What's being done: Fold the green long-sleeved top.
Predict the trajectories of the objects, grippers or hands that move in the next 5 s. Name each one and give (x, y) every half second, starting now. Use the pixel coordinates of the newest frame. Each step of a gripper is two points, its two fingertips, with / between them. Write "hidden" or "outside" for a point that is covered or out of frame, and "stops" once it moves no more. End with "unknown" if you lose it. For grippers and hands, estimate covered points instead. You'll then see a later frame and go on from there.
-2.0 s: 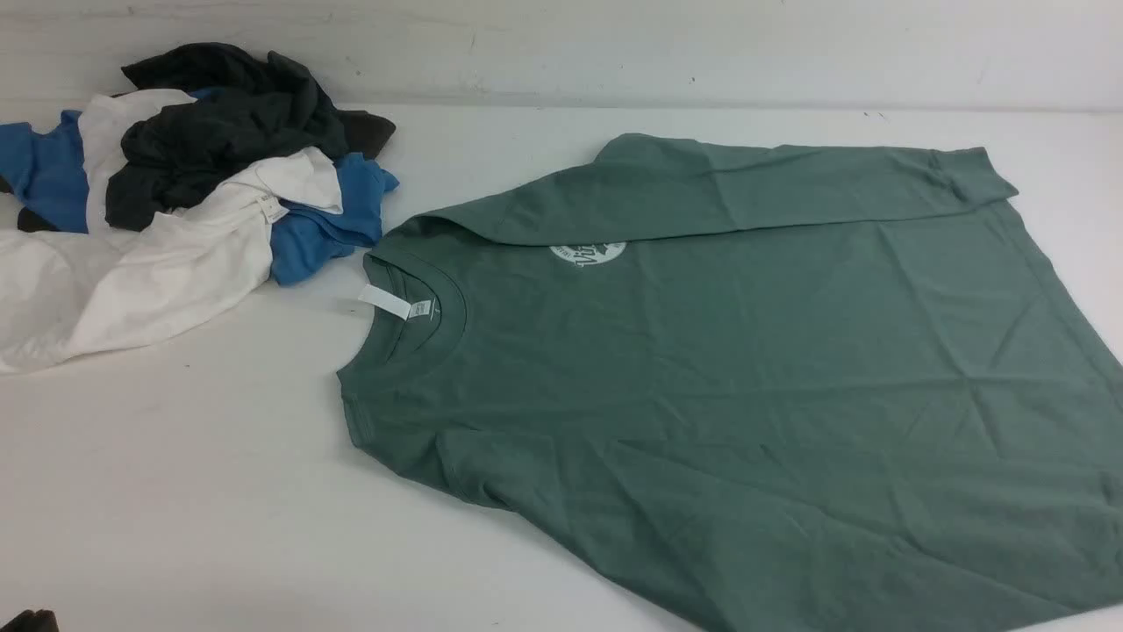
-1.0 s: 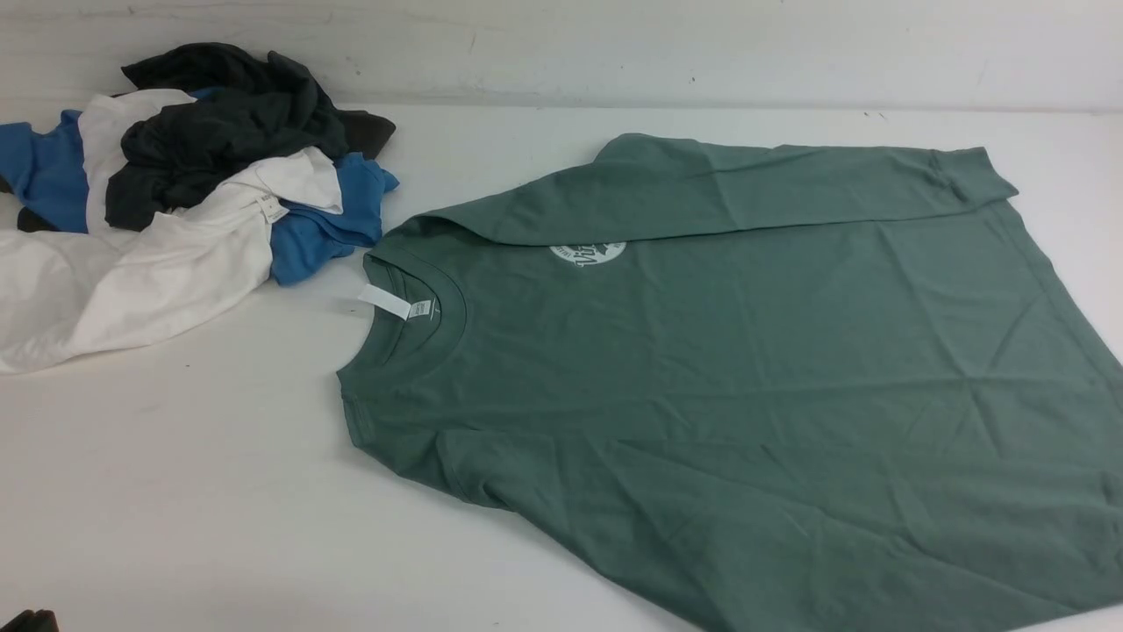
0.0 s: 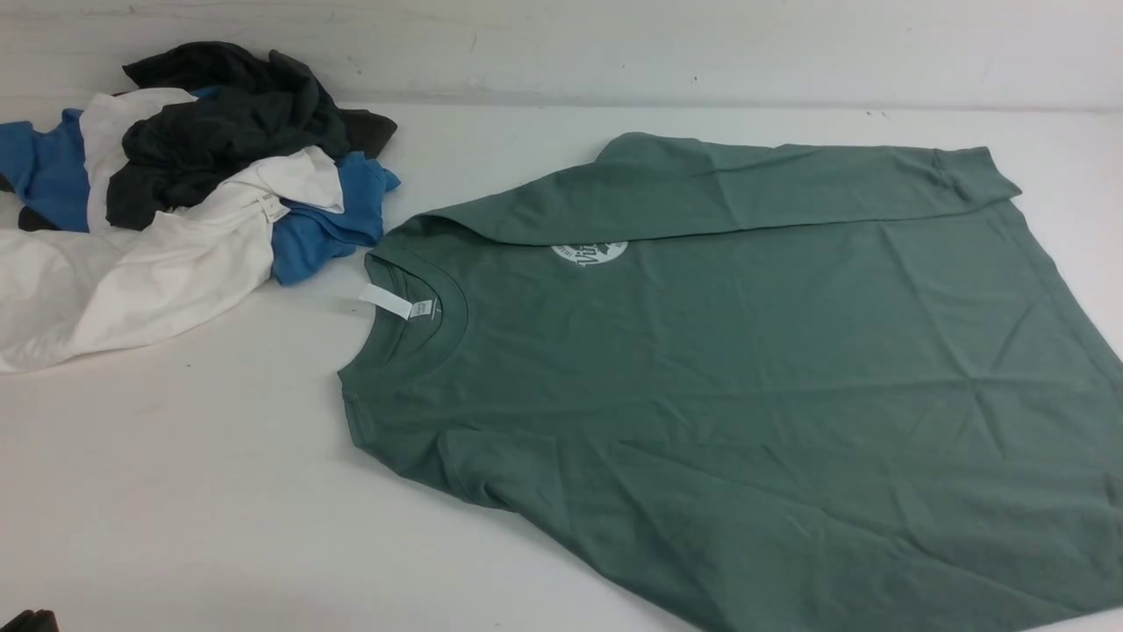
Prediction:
green long-sleeved top: (772, 383) (772, 383) (772, 383) (772, 383) (772, 383) (772, 381) (770, 360) (766, 347) stops
robot's right gripper: outside outside outside outside outside outside outside (1106, 113)/(1110, 113) (1047, 233)/(1098, 231) (1101, 179)/(1107, 179) (1058, 158)/(1059, 158)

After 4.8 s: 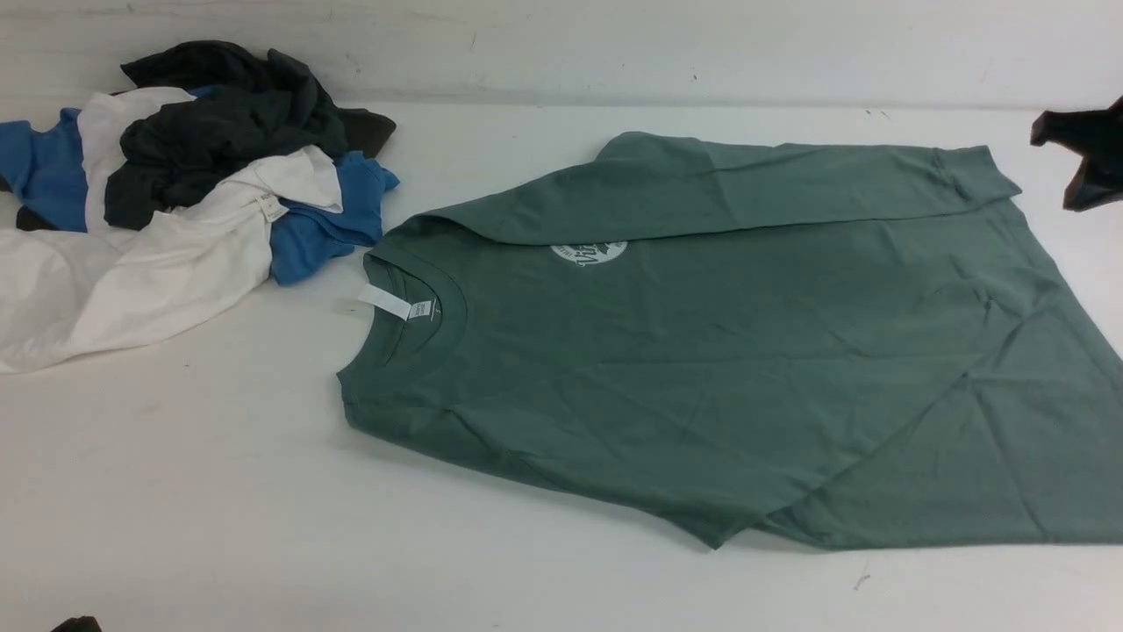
robot's left gripper: outside outside outside outside outside (115, 596)/(115, 596) (41, 544)/(41, 544) (36, 507)/(36, 507) (290, 471)/(290, 470) (380, 490)/(390, 487) (460, 463)/(488, 457)
robot's right gripper: (1075, 199)/(1075, 199) (1014, 154)/(1037, 161) (1001, 168)/(1037, 180) (1012, 181)/(1015, 183) (1044, 121)/(1047, 122) outside outside outside outside outside outside

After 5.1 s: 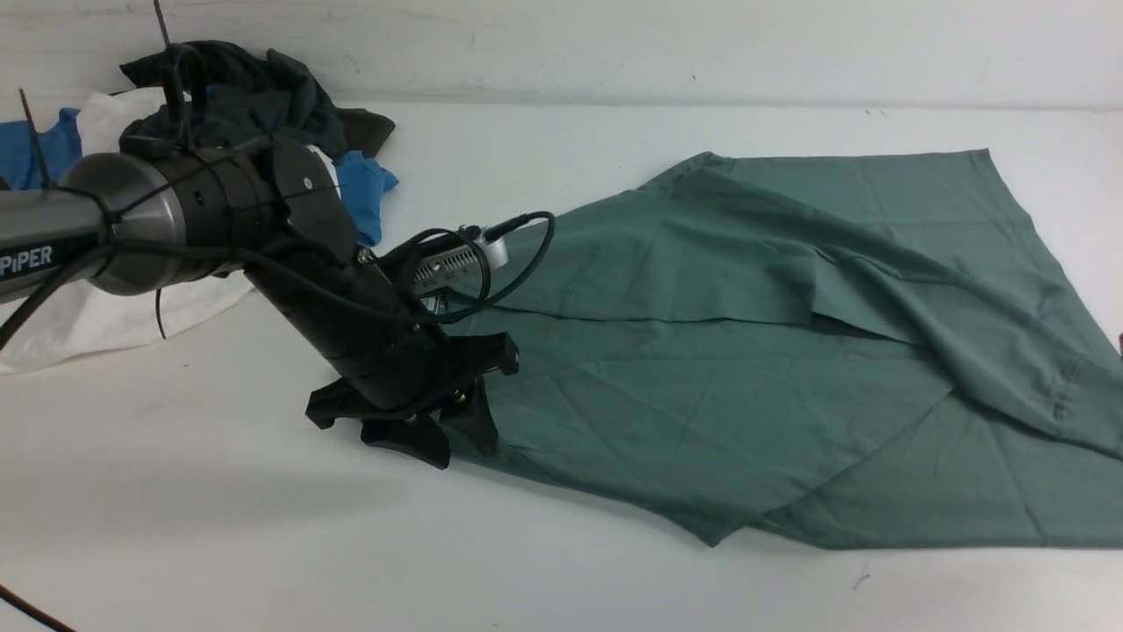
green long-sleeved top: (772, 358) (772, 358) (772, 358) (709, 397) (647, 435) (609, 458) (609, 458) (610, 458) (605, 462) (602, 465) (606, 496)
robot's left gripper: (457, 460)/(495, 450) (482, 456)/(526, 435) (499, 471)/(514, 465) (355, 532)/(357, 532) (255, 564)/(258, 564) (202, 573)/(259, 580) outside outside outside outside outside
robot's right gripper: outside outside (1120, 418)/outside (1101, 463)/outside outside outside outside outside outside outside outside

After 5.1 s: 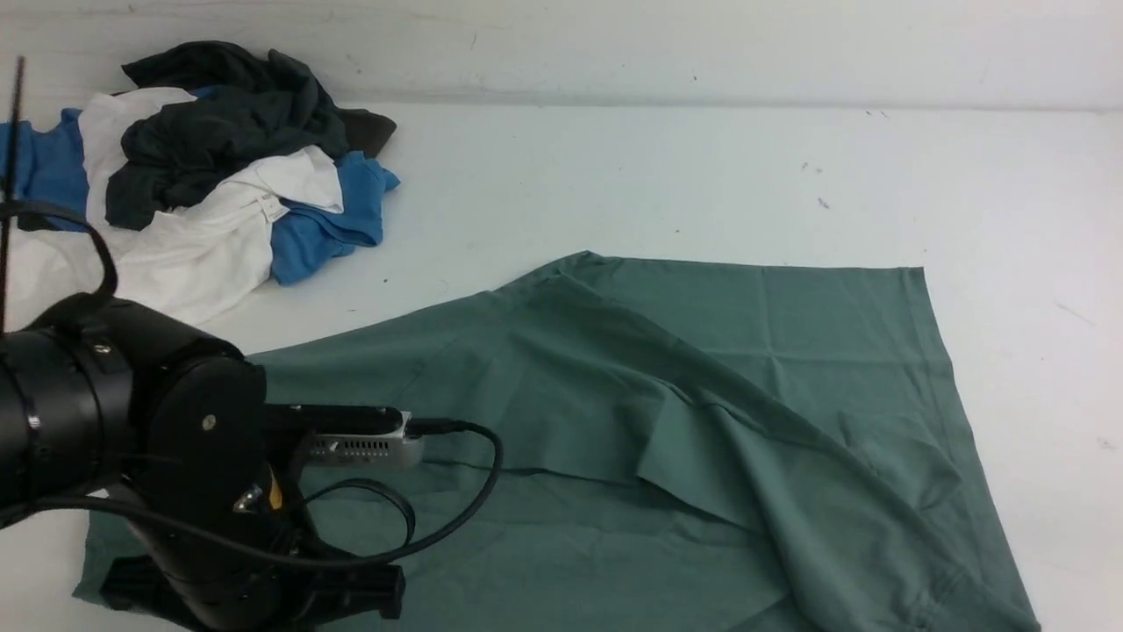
green long-sleeved top: (607, 504) (640, 444) (646, 397) (640, 339) (634, 328) (632, 323) (632, 323) (628, 322) (622, 319) (617, 317) (613, 318)
robot's left gripper: outside (357, 460)/(361, 460) (392, 309)/(396, 309) (434, 250)/(436, 249) (453, 258)/(466, 254) (396, 126)/(441, 116) (343, 153)/(343, 153) (319, 356)/(358, 353) (376, 385)/(405, 385) (298, 240)/(298, 240) (246, 304)/(262, 304)
robot's right gripper: outside outside (1017, 315)/(1022, 316) (923, 213)/(926, 213) (937, 255)/(944, 255) (981, 173)/(1036, 168) (992, 145)/(993, 145) (973, 219)/(973, 219) (962, 237)/(962, 237) (958, 271)/(958, 271) (968, 368)/(975, 367)

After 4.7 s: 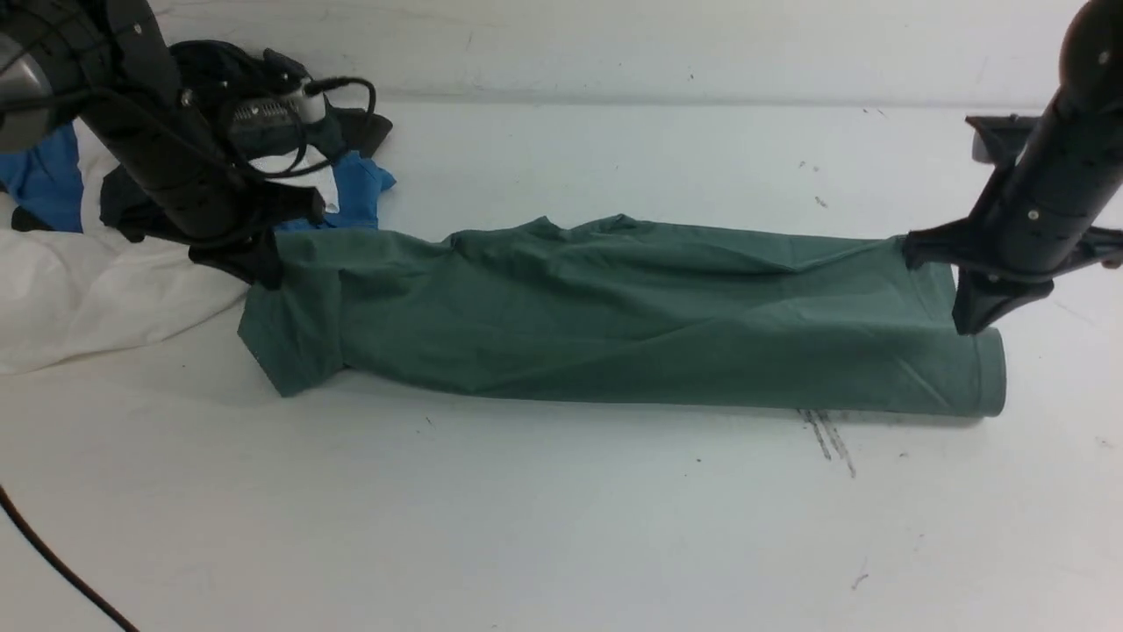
green long-sleeved top: (614, 316) (612, 319) (658, 338) (737, 369) (758, 376) (751, 382) (715, 402) (676, 428) (676, 444) (674, 450) (667, 474)
robot's left gripper: (276, 275)/(277, 275) (226, 286)/(262, 287) (228, 257)/(273, 256) (252, 305)/(254, 305) (334, 401)/(371, 398) (415, 403)/(436, 399) (215, 409)/(219, 409) (167, 401)/(171, 402) (171, 402)/(175, 402) (166, 403)/(171, 403) (136, 379)/(188, 375)
robot's right gripper: (963, 319)/(963, 319) (980, 369)/(1010, 369) (951, 418)/(981, 421) (1119, 499)/(1121, 499) outside outside outside (1114, 494)/(1121, 495) (1114, 380)/outside (987, 511)/(1035, 516) (1015, 413)/(1100, 417)

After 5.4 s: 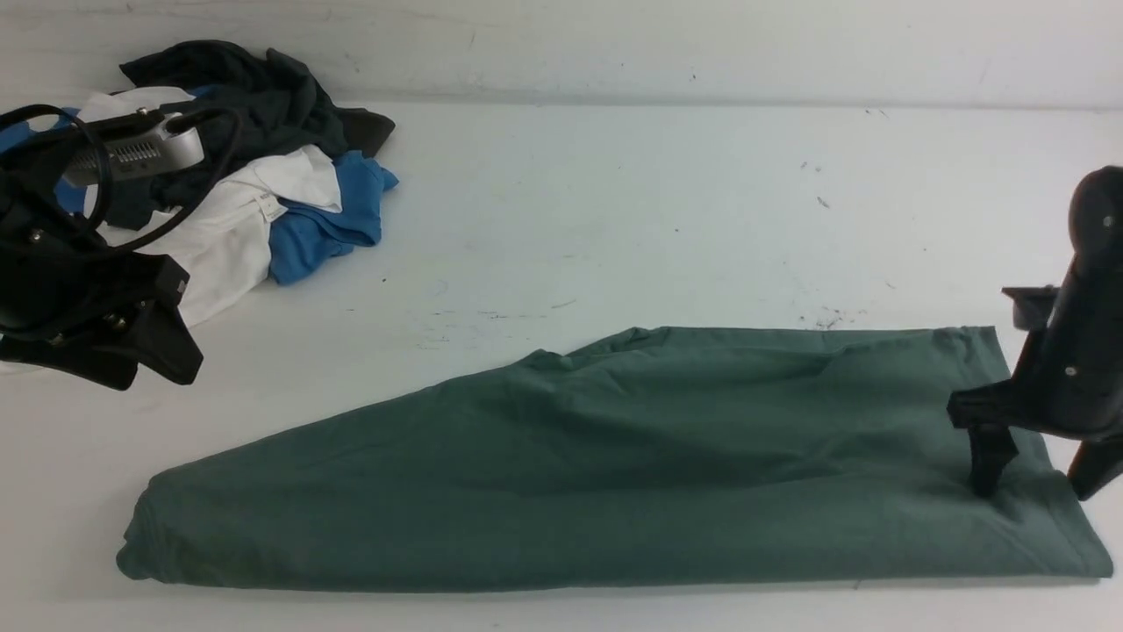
green long-sleeved top: (667, 474) (686, 476) (704, 477) (723, 479) (667, 492) (667, 492) (667, 492) (666, 492) (663, 492) (668, 483) (676, 470)
robot's left gripper: (134, 375)/(189, 371) (136, 374)/(190, 369) (139, 365)/(195, 356) (143, 363)/(198, 354) (144, 363)/(200, 353) (145, 360)/(200, 350) (146, 359)/(201, 349) (153, 355)/(208, 344) stops
robot's right gripper: (989, 490)/(1078, 490) (1016, 492)/(1025, 492) outside (694, 337)/(705, 337) (497, 556)/(529, 547) (481, 414)/(554, 389) (790, 372)/(858, 376) (825, 401)/(885, 408) (816, 368)/(854, 373) (819, 380)/(822, 381) (520, 246)/(522, 247)

